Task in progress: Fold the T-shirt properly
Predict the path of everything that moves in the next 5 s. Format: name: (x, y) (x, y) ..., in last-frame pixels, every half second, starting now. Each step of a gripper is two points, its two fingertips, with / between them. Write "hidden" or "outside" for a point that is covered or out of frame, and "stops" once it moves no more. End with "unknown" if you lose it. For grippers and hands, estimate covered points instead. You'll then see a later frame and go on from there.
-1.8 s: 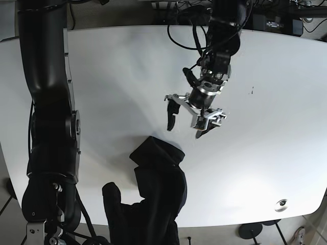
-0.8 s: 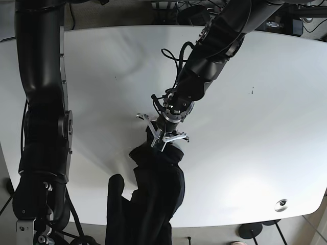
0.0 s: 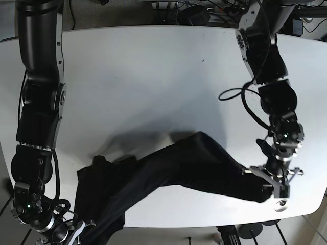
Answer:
black T-shirt: (161, 179) (189, 220) (166, 140) (168, 116) (169, 106) (169, 106) (169, 105) (151, 121) (162, 199) (153, 178) (143, 148)
robot's left gripper: (268, 201)/(267, 201) (319, 215)/(318, 216) (292, 119)/(291, 119) (290, 86)/(289, 86) (289, 86)/(288, 86) (289, 86)/(288, 86) (292, 89)/(291, 89) (283, 149)/(282, 149) outside (300, 172)/(299, 172) (271, 109)/(261, 107)
robot's right gripper: outside outside (69, 125)/(67, 126) (75, 91)/(54, 95) (103, 151)/(80, 155) (119, 149)/(98, 152) (113, 150)/(111, 150) (80, 162)/(79, 163) outside (53, 184)/(52, 184) (67, 102)/(66, 103)

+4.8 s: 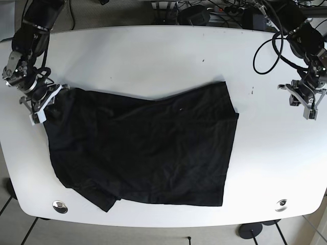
black T-shirt: (143, 148) (142, 148) (142, 148) (148, 144) (159, 143) (153, 175) (158, 200) (178, 166) (171, 143) (168, 134) (168, 134)
robot's left gripper: (293, 107)/(292, 107) (239, 112)/(224, 107) (232, 98)/(217, 95) (228, 102)/(228, 102) (286, 114)/(285, 114) (258, 222)/(257, 222) outside (295, 121)/(294, 121) (288, 112)/(287, 112) (287, 130)/(274, 130) (286, 113)/(269, 110)
robot's right gripper: (61, 111)/(60, 112) (67, 107)/(65, 108) (69, 107)/(68, 107) (66, 111)/(64, 112) (72, 111)/(71, 111) (69, 202)/(67, 203) outside (75, 131)/(73, 132) (72, 93)/(71, 94) (79, 109)/(68, 111) (80, 86)/(59, 89)

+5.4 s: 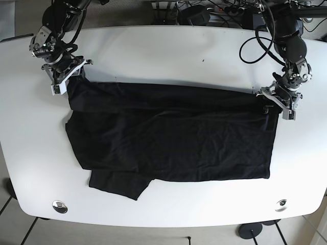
black T-shirt: (168, 134) (164, 121) (163, 115) (164, 111) (164, 108) (165, 96) (166, 89) (166, 89) (166, 89) (167, 91) (167, 94)
robot's left gripper: (276, 115)/(265, 114) (277, 97)/(276, 97) (287, 99)/(284, 98) (303, 103)/(285, 101) (277, 90)/(273, 90) (283, 59)/(277, 58) (291, 88)/(278, 86) (291, 91)/(278, 89) (301, 109)/(284, 111) (290, 122)/(272, 127) (268, 132)/(267, 132)
robot's right gripper: (81, 81)/(75, 81) (45, 80)/(33, 83) (68, 75)/(43, 81) (76, 83)/(63, 86) (70, 78)/(65, 78) (61, 63)/(54, 65) (80, 94)/(60, 98) (96, 147)/(78, 148) (110, 142)/(105, 143) (109, 141)/(108, 142) (110, 142)/(109, 143)

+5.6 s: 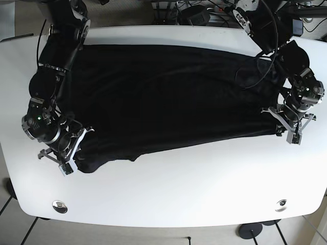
black T-shirt: (166, 99) (168, 85) (170, 74) (170, 74) (171, 75) (172, 76) (171, 84) (168, 98) (168, 97) (168, 97) (152, 98)
robot's left gripper: (280, 133)/(279, 133) (280, 102)/(279, 102) (291, 88)/(276, 85) (280, 91)/(271, 90) (281, 90)/(272, 89) (287, 98)/(277, 96) (278, 84)/(269, 82) (296, 102)/(286, 103) (290, 92)/(275, 96) (273, 99)/(271, 99) (219, 108)/(216, 106)
robot's right gripper: (81, 157)/(80, 158) (73, 96)/(72, 97) (80, 76)/(59, 83) (81, 107)/(70, 106) (60, 100)/(59, 100) (87, 99)/(68, 104) (103, 94)/(98, 96) (90, 108)/(85, 110) stops

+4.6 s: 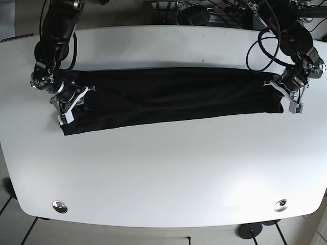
black T-shirt: (168, 96) (148, 99) (141, 99) (141, 99) (141, 99) (141, 99) (143, 106) (146, 115) (160, 115) (162, 114) (165, 113)
robot's left gripper: (274, 100)/(272, 99) (208, 114)/(206, 113) (182, 113)/(176, 110) (161, 136)/(145, 128) (212, 101)/(207, 98) (218, 102)/(213, 99) (223, 102)/(218, 100) (195, 108)/(190, 106) (192, 107)/(187, 106) (203, 107)/(197, 105) (275, 89)/(269, 89)
robot's right gripper: (90, 109)/(85, 110) (89, 109)/(84, 110) (92, 109)/(87, 110) (89, 116)/(84, 118) (57, 113)/(45, 105) (89, 109)/(75, 105) (77, 111)/(76, 111) (131, 125)/(129, 126) (179, 118)/(178, 120) (184, 119)/(165, 135) (215, 98)/(201, 123)

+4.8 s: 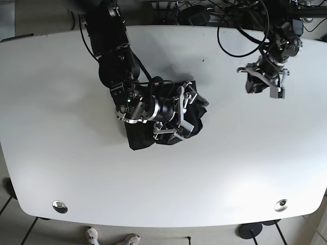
black T-shirt: (163, 114) (168, 112) (168, 112) (169, 114) (171, 116) (175, 114) (190, 114) (192, 116) (185, 118) (178, 120) (174, 116)
robot's left gripper: (258, 95)/(252, 95) (253, 94)/(247, 92) (225, 96)/(219, 93) (226, 92)/(220, 90) (186, 96)/(180, 92) (213, 90)/(206, 85) (230, 92)/(223, 87) (225, 82)/(217, 77) (234, 92)/(230, 90) (229, 133)/(225, 131) (214, 154)/(210, 153)
robot's right gripper: (206, 105)/(189, 128) (189, 122)/(170, 145) (175, 121)/(166, 129) (216, 123)/(201, 142) (143, 118)/(136, 123) (143, 98)/(137, 102) (138, 118)/(131, 124) (173, 156)/(166, 161) (160, 147)/(153, 151) (144, 121)/(137, 125) (151, 99)/(144, 104)

